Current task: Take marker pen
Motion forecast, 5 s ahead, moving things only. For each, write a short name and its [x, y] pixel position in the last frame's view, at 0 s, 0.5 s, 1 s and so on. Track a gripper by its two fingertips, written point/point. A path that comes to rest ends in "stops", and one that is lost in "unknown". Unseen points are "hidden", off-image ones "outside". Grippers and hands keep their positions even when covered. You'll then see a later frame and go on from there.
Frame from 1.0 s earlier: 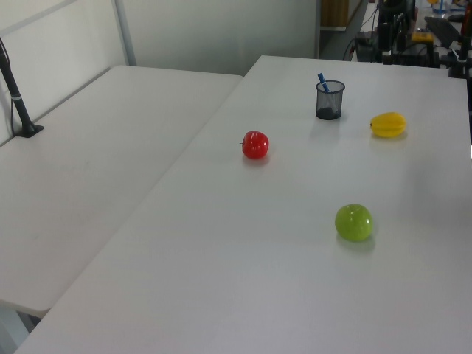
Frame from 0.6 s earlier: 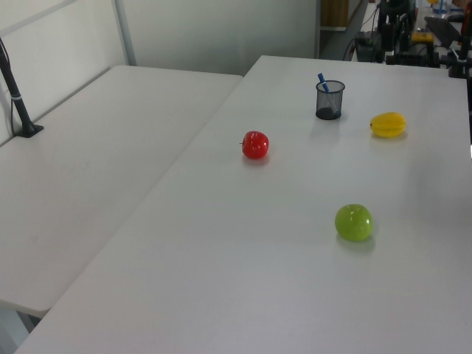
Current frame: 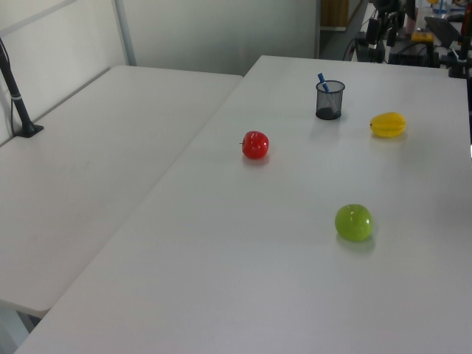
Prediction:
blue and white marker pen: [328, 94] [328, 94] [328, 94] [328, 94] [328, 94] [328, 94] [328, 94] [329, 94] [329, 94] [327, 87] [326, 58]
gripper: [389, 45]/[372, 55] [379, 45]/[361, 54] [357, 53]/[338, 61] [344, 60]/[325, 67] [339, 64]/[322, 71] [336, 69]/[320, 75] [332, 73]/[318, 78] [328, 75]/[319, 78] [325, 76]/[321, 78] [323, 71]/[320, 72] [324, 37]/[320, 38]

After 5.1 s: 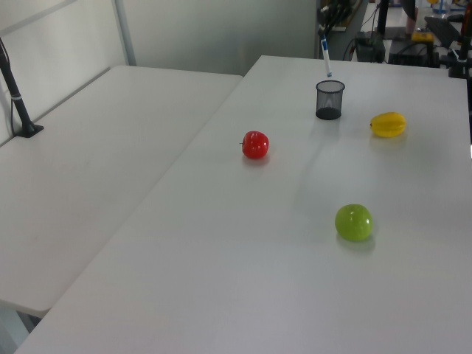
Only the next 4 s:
blue and white marker pen: [326, 55] [337, 54] [348, 78] [364, 112] [370, 145] [368, 166] [366, 174] stops
gripper: [325, 33]/[321, 34] [332, 31]/[328, 31] [341, 52]/[337, 53] [350, 92]/[347, 93] [351, 130]/[349, 132] [352, 147]/[349, 151] [352, 153]/[348, 160] [351, 102]/[339, 116] [386, 67]/[372, 79]

